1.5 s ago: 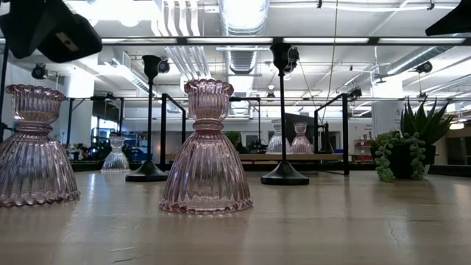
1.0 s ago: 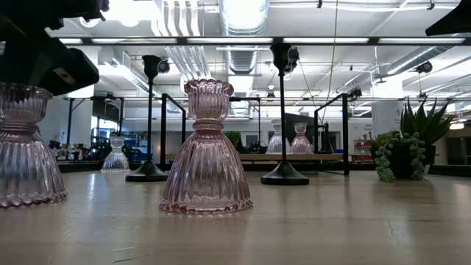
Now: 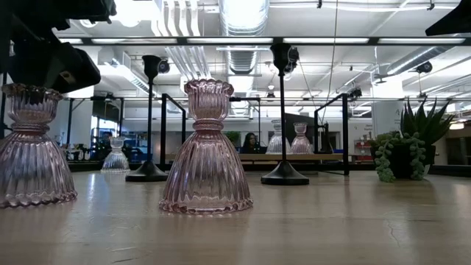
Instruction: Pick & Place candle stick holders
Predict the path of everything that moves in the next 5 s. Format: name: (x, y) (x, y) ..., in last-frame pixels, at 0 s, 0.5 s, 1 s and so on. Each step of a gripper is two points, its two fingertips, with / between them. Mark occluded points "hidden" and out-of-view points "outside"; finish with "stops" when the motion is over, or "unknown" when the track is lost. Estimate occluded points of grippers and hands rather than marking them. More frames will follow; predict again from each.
pink ribbed glass candlestick holder: (29, 146) (35, 146) (41, 147) (49, 130) (65, 60) hidden (205, 54) hidden hidden hidden hidden
robot's left gripper: (6, 116)/outside (19, 121)/outside (28, 130)/(15, 125) (36, 108)/(31, 105) outside outside (199, 48)/(200, 48) (206, 92)/(207, 92) (198, 109)/(199, 109) (200, 119)/(201, 119) (198, 124)/(199, 124)

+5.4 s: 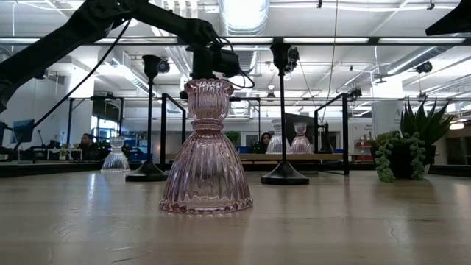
robot's left gripper: (201, 125)/(201, 125) (205, 125)/(206, 125) (204, 126)/(206, 126) (202, 126)/(204, 126) (203, 118)/(207, 118) (192, 77)/(197, 76) (146, 81)/(152, 81) (124, 110)/(129, 110) (123, 127)/(129, 127) (124, 135)/(129, 136) (121, 148)/(126, 149)

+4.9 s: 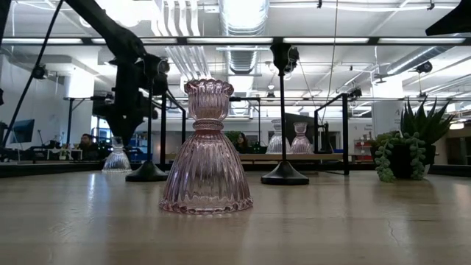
clear ribbed glass candlestick holder: (117, 155) (127, 122) (138, 89) (156, 77) (186, 98) (216, 118) (228, 132) (226, 137) (225, 138) (227, 138) (229, 138)
robot's left gripper: (122, 146)/(127, 147) (118, 142)/(119, 143) (123, 93)/(124, 93) (160, 46)/(161, 46) (202, 62)/(202, 61) (221, 103)/(221, 102) (228, 120)/(228, 120) (226, 125)/(226, 126) (226, 128)/(226, 128) (229, 128)/(229, 128) (232, 128)/(233, 128)

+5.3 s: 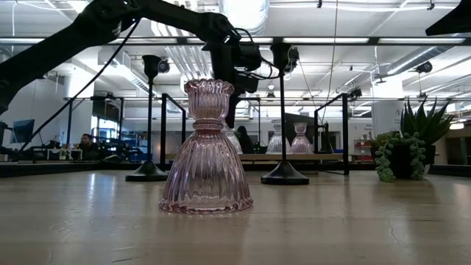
pink ribbed glass candlestick holder: (207, 147) (207, 147) (207, 147) (207, 147) (207, 147) (207, 147) (207, 147) (207, 147) (207, 147) (209, 146) (218, 143)
robot's left gripper: (232, 128)/(232, 128) (230, 126)/(231, 126) (231, 121)/(233, 121) (227, 109)/(229, 109) (226, 36)/(227, 33) outside outside (208, 28)/(203, 11) (205, 64)/(200, 47) (219, 83)/(214, 66) (219, 100)/(218, 96)

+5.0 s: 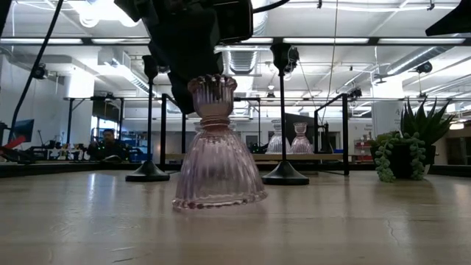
pink ribbed glass candlestick holder: (218, 143) (197, 135) (223, 28) (233, 57) (246, 87) (253, 106) (251, 120) (253, 130) (257, 133) stops
robot's left gripper: (219, 100)/(218, 96) (208, 81)/(207, 77) (223, 2)/outside (225, 35)/(226, 33) (247, 64)/(248, 63) (250, 93)/(251, 92) (251, 97)/(251, 96) (252, 114)/(253, 113) (258, 117)/(258, 116) (256, 119)/(256, 118) (255, 120)/(255, 119)

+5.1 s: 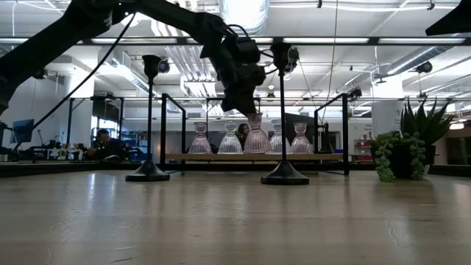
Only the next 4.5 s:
robot's left gripper: (254, 120)/(255, 119) (255, 121)/(256, 120) (256, 120)/(257, 119) (255, 121)/(258, 118) (254, 105)/(256, 102) (231, 19)/(232, 13) outside outside (101, 13)/(99, 5) (86, 62)/(84, 54)

